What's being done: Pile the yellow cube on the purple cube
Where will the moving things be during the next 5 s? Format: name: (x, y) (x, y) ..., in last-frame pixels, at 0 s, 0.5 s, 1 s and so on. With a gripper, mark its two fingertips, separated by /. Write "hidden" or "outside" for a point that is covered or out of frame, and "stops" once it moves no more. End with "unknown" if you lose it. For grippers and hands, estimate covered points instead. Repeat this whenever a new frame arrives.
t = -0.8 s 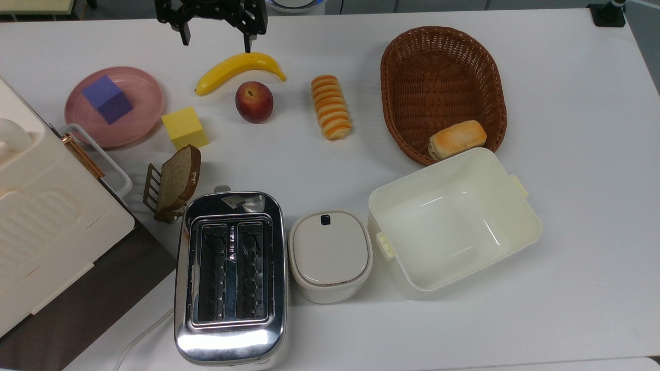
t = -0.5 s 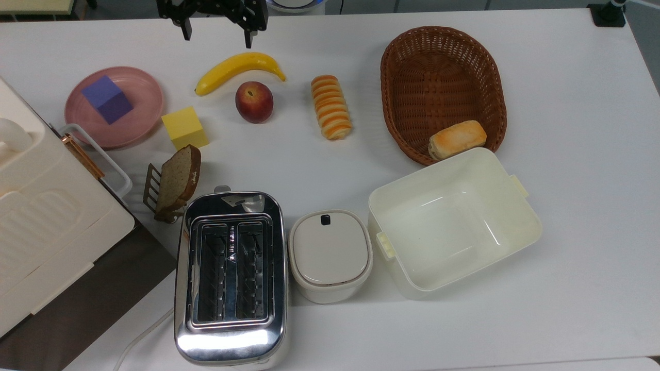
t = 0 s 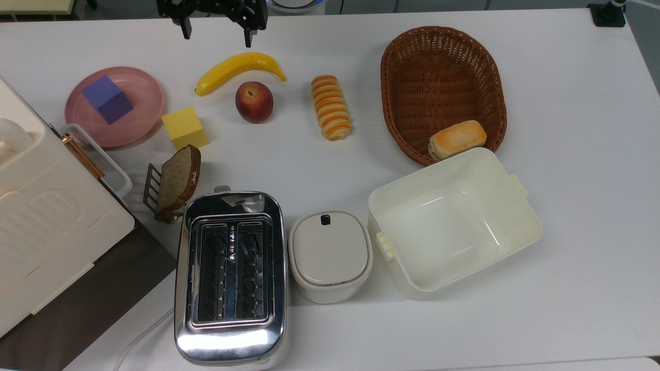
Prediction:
yellow cube: (186, 129) (186, 129) (186, 129) (186, 129) (186, 129) (186, 129) (186, 131) (185, 132) (175, 127) (142, 106) (107, 86)
gripper: (189, 35)/(245, 43) (192, 33)/(243, 49) (160, 59)/(192, 87) (142, 85)/(161, 115) (162, 105)/(182, 135) (164, 107)/(184, 137) (173, 118)/(195, 148) (177, 129)/(190, 146) (166, 124)/(180, 141) (144, 99)/(159, 114) (95, 75)/(109, 91)

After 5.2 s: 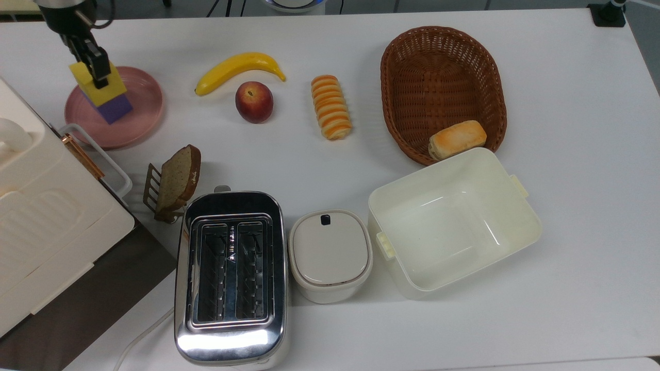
gripper: (90, 73)/(104, 88) (92, 76)/(105, 91) (86, 74)/(100, 89) (86, 76)/(99, 91) (84, 73)/(107, 98) (77, 66)/(101, 92) (96, 39)/(126, 65) (163, 49)/(202, 73) (159, 42)/(212, 54) (181, 25)/(238, 27) (183, 29)/(240, 29)

